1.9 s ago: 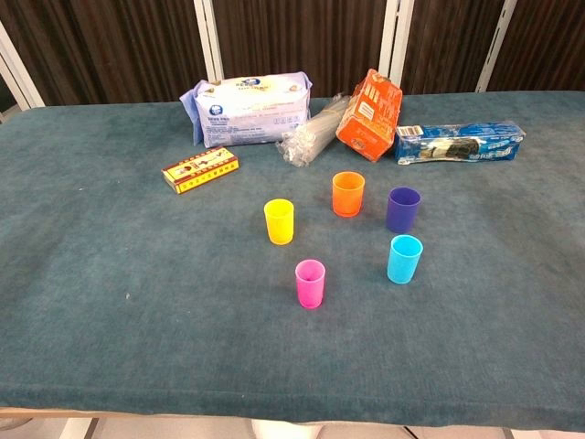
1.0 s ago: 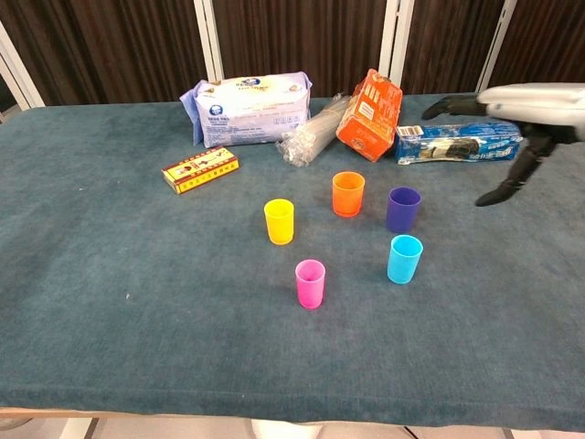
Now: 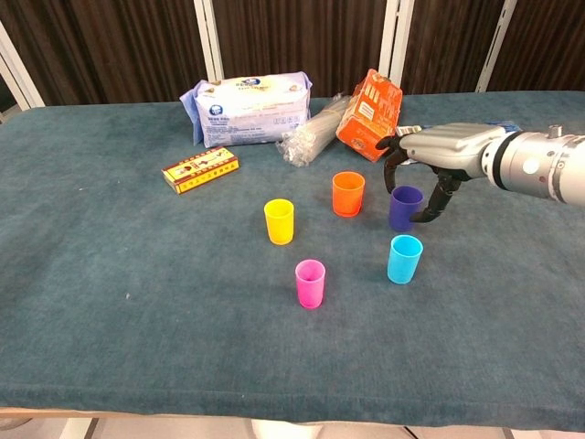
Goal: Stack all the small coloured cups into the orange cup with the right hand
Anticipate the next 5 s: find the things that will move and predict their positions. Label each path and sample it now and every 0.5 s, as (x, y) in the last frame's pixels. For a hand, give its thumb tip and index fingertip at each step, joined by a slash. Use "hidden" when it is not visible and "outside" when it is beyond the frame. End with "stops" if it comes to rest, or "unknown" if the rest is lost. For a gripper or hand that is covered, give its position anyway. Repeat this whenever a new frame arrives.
purple cup: (405, 208) (398, 193) (360, 159) (353, 180) hidden hidden hidden (348, 193) stops
yellow cup: (280, 221) (280, 221) (280, 221) (280, 221) (280, 221) (280, 218) (288, 205) (329, 146) (352, 168) (348, 191) (348, 191)
right robot hand: (411, 219)/(391, 191) (401, 202)/(387, 178) (358, 169)/(344, 140) (334, 193)/(303, 147) (301, 219)/(270, 184) (278, 224)/(265, 207) (285, 211)/(274, 196) (327, 152)/(316, 135) (349, 175)/(338, 159) (359, 206)/(301, 138) (421, 259)/(371, 221)

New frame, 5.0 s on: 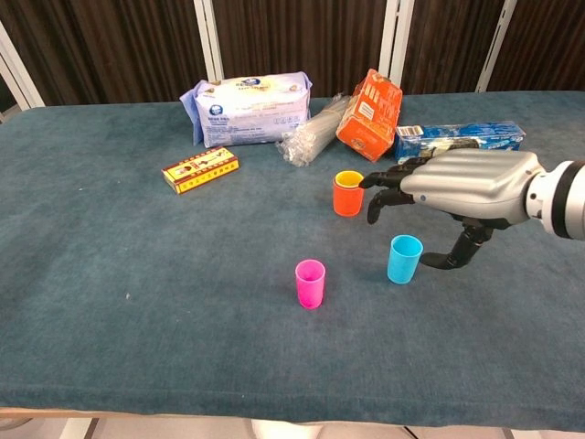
light blue cup: (404, 259) (402, 259) (382, 191) (350, 147) (350, 172) hidden (348, 189) stops
pink cup: (310, 284) (310, 284) (310, 284) (310, 284) (310, 284) (310, 284) (310, 284) (313, 257) (318, 153) (342, 161) (353, 175)
right robot hand: (421, 259)/(371, 221) (413, 266)/(385, 247) (388, 199)/(368, 178) (353, 155)/(340, 135) (356, 180)/(338, 155) (340, 255)/(275, 192) (332, 292)/(286, 257) (323, 265)/(303, 244) (326, 161)/(312, 136) (349, 169)/(336, 146) (401, 173)/(382, 122)

